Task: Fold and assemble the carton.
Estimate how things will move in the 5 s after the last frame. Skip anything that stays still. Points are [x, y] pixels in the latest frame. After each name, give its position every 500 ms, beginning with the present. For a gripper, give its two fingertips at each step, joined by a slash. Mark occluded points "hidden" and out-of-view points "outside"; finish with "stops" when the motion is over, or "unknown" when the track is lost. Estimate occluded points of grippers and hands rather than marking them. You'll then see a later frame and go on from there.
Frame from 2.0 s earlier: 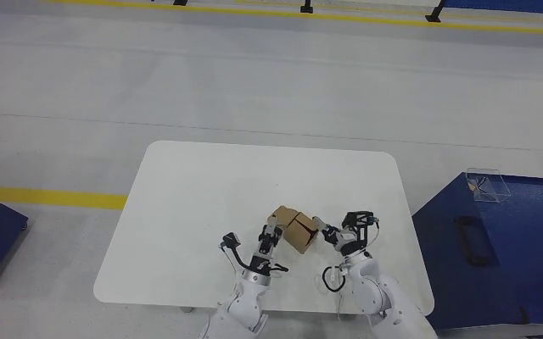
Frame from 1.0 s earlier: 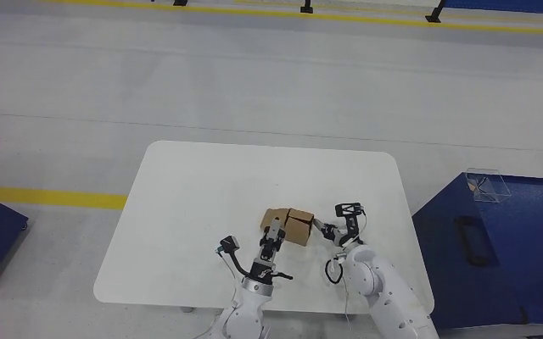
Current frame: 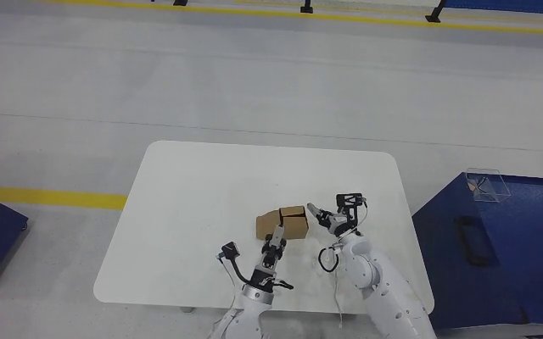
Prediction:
brown cardboard carton: [283, 223] [283, 223] [283, 223] [283, 223] [284, 223] [289, 222] [295, 221] stops
robot's left gripper: [278, 234]/[280, 226] [276, 237]/[280, 228] [279, 238]/[283, 227] [277, 238]/[279, 224] [268, 233]/[266, 219] [264, 217]/[257, 215] [284, 219]/[288, 221] [294, 219]/[300, 220] [277, 212]/[295, 214] [274, 209]/[288, 201] [263, 221]/[281, 201]
robot's right gripper: [307, 205]/[343, 203] [298, 212]/[335, 206] [299, 212]/[336, 206] [298, 212]/[336, 206] [298, 213]/[335, 207] [298, 215]/[336, 208] [314, 201]/[352, 202] [325, 203]/[359, 209] [327, 202]/[359, 211] [324, 202]/[356, 212] [314, 206]/[347, 216]

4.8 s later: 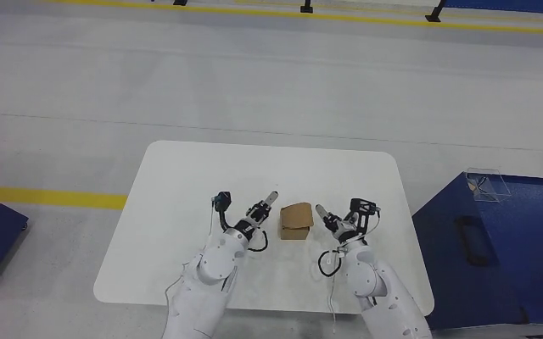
robot's left gripper: [259, 212]/[276, 192] [268, 227]/[284, 206] [281, 230]/[295, 211] [286, 231]/[298, 215] [288, 231]/[297, 217] [288, 231]/[298, 217] [289, 232]/[301, 216] stops

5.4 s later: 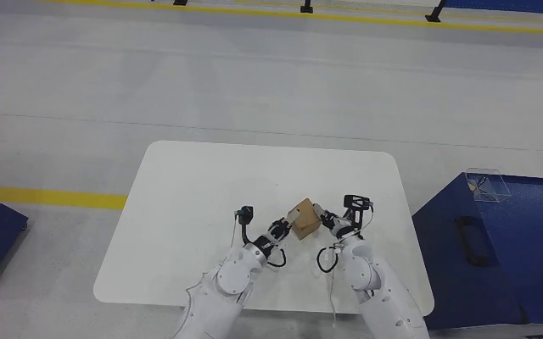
brown cardboard carton: [305, 219] [305, 219] [305, 219] [301, 220] [296, 222] [294, 223] [295, 223] [295, 224] [295, 225] stops
robot's left gripper: [283, 226]/[298, 210] [288, 228]/[303, 215] [290, 224]/[308, 219] [289, 221]/[320, 251] [280, 213]/[315, 240] [273, 206]/[307, 238] [275, 210]/[305, 240] [289, 214]/[305, 229] [281, 214]/[292, 208] [270, 229]/[285, 211] [294, 214]/[325, 227]
robot's right gripper: [313, 205]/[348, 211] [310, 207]/[346, 213] [326, 195]/[360, 205] [307, 204]/[344, 195] [313, 192]/[347, 192] [330, 192]/[362, 199] stops

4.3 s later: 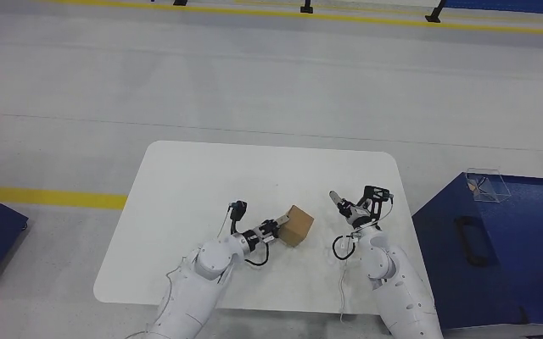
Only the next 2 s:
robot's left gripper: [277, 228]/[287, 217] [278, 211]/[307, 212] [311, 211]/[319, 214] [308, 214]/[308, 214] [310, 212]/[310, 212]

